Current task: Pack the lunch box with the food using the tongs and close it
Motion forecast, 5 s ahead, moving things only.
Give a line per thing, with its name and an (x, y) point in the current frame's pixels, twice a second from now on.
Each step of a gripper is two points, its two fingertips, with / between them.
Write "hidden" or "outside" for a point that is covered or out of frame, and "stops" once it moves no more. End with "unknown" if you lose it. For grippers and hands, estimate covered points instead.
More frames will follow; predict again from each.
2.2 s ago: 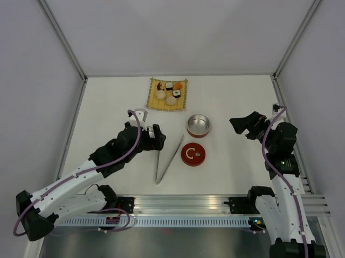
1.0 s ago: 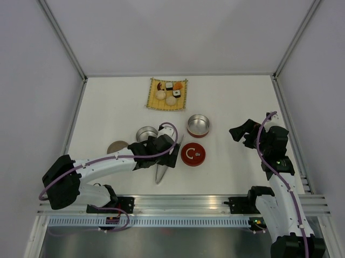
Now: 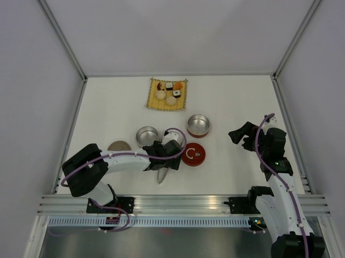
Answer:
metal tongs: (167, 157) (169, 156) (170, 156) (171, 157) (168, 159) (162, 155) (155, 144) (144, 130) (151, 111) (155, 100) (155, 100)
robot's left gripper: (160, 158)/(176, 163) (163, 157)/(176, 160) (163, 158)/(178, 161) (164, 160)/(177, 162) (165, 161)/(174, 162) (158, 157)/(167, 159) (152, 148)/(161, 149) (139, 134)/(148, 133) (147, 115)/(156, 114) (151, 104)/(160, 104) (149, 105)/(158, 106)
robot's right gripper: (230, 133)/(243, 138) (230, 134)/(243, 140) (229, 134)/(243, 140) (229, 136)/(242, 142) (228, 136)/(241, 142) (225, 134)/(237, 140) (217, 136)/(229, 141) (218, 136)/(229, 142) (217, 138)/(229, 144) stops

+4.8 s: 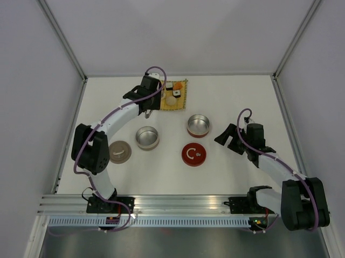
metal tongs: (154, 100) (156, 101) (157, 101) (157, 101) (152, 93) (176, 115) (188, 128) (190, 134) (190, 132) (190, 129) (189, 128)
round beige bun: (161, 95) hidden hidden hidden hidden (201, 112) hidden hidden hidden (203, 118) (201, 119)
robot's left gripper: (149, 105)/(157, 105) (149, 104)/(159, 105) (151, 104)/(160, 106) (152, 105)/(159, 106) (149, 97)/(155, 97) (178, 117)/(183, 120) (186, 136)/(190, 139) (186, 137)/(190, 140) (186, 133)/(192, 137) (183, 127)/(191, 131) (182, 128)/(190, 133)
robot's right gripper: (216, 139)/(228, 145) (215, 139)/(228, 145) (215, 138)/(227, 144) (215, 136)/(227, 143) (215, 136)/(227, 142) (236, 134)/(248, 145) (239, 140)/(252, 150) (239, 142)/(252, 152) (238, 141)/(251, 152) (236, 141)/(249, 151) (235, 141)/(248, 151)

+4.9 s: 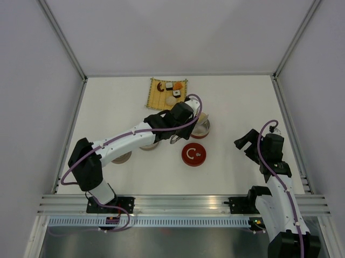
metal tongs: (189, 127) (189, 130) (166, 108) (165, 107) (165, 107) (168, 106) (171, 103) (177, 111) (185, 128) (189, 138) (190, 136)
round beige bun: (202, 117) (198, 124) stops
round beige bun: (171, 101) (171, 101) (171, 101) (171, 101) (171, 101) (174, 98) (180, 92) (188, 99) (197, 117) (203, 127) (204, 126)
robot's left gripper: (182, 128)/(191, 132) (182, 129)/(190, 134) (161, 111)/(170, 113) (156, 112)/(165, 114) (159, 110)/(169, 111) (161, 111)/(169, 113) (161, 109)/(167, 110) (183, 127)/(188, 130) (184, 140)/(188, 143) (185, 137)/(190, 140) (187, 138)/(192, 140)

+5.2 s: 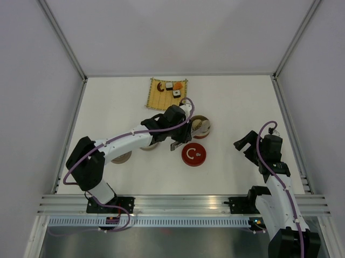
metal tongs: (190, 135) (187, 135) (188, 136) (183, 142) (183, 144) (183, 143) (183, 142) (174, 135) (166, 158) stops
robot's left gripper: (186, 137)/(190, 138) (182, 136)/(187, 137) (181, 135)/(189, 138) (176, 125)/(186, 128) (173, 133)/(182, 137) (172, 142)/(179, 146) (174, 144)/(174, 144) (167, 140)/(167, 140) (159, 166)/(159, 166) (160, 167)/(160, 167) (161, 161)/(161, 162)
robot's right gripper: (235, 143)/(247, 153) (235, 143)/(247, 153) (234, 143)/(247, 154) (234, 143)/(246, 153) (233, 143)/(245, 153) (233, 143)/(245, 153) (232, 143)/(245, 153) (232, 142)/(244, 151) (213, 113)/(214, 113) (202, 116)/(202, 116) (224, 122)/(224, 122)

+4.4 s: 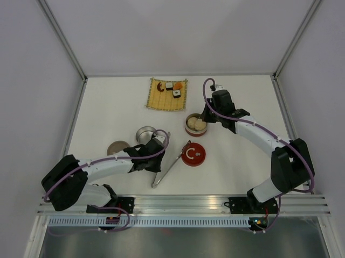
metal tongs: (167, 161) (166, 159) (166, 158) (166, 157) (166, 157) (166, 156) (166, 154) (165, 152) (162, 151) (160, 149) (157, 137)
robot's left gripper: (159, 168)/(159, 168) (161, 162)/(161, 162) (150, 161)/(163, 163) (155, 154)/(171, 160) (157, 157)/(172, 164) (160, 154)/(173, 159) (165, 153)/(171, 156) (163, 152)/(169, 154) (160, 150)/(167, 152) (156, 147)/(165, 150) (154, 137)/(163, 139)
robot's right gripper: (201, 116)/(201, 116) (222, 122)/(222, 122) (229, 127)/(242, 131) (231, 133)/(247, 138) (231, 135)/(247, 140) (231, 136)/(246, 141) (230, 136)/(246, 141) (215, 138)/(229, 142) (208, 137)/(222, 140) (208, 138)/(221, 141) (209, 140)/(222, 143)

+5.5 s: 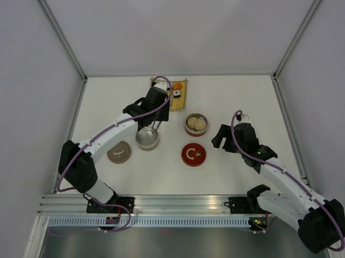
metal tongs: (161, 113) (172, 105) (174, 103) (175, 105) (175, 107) (175, 108) (172, 106) (157, 113) (140, 133) (134, 153) (135, 153)
black and white sushi roll: (177, 94) hidden hidden hidden hidden hidden hidden hidden (147, 117) (141, 137) (142, 138)
robot's left gripper: (158, 113)/(167, 115) (168, 105)/(178, 106) (170, 104)/(179, 106) (169, 106)/(179, 107) (170, 106)/(179, 108) (171, 108)/(178, 108) (170, 108)/(176, 108) (157, 113)/(163, 113) (132, 134)/(139, 134) (130, 152)/(137, 152) (132, 152)/(138, 152)
robot's right gripper: (213, 140)/(228, 144) (217, 138)/(234, 141) (221, 136)/(237, 140) (221, 136)/(237, 140) (222, 136)/(237, 140) (221, 136)/(237, 140) (221, 136)/(237, 140) (220, 136)/(235, 140) (219, 141)/(234, 146) (220, 143)/(235, 148) (221, 144)/(235, 149)

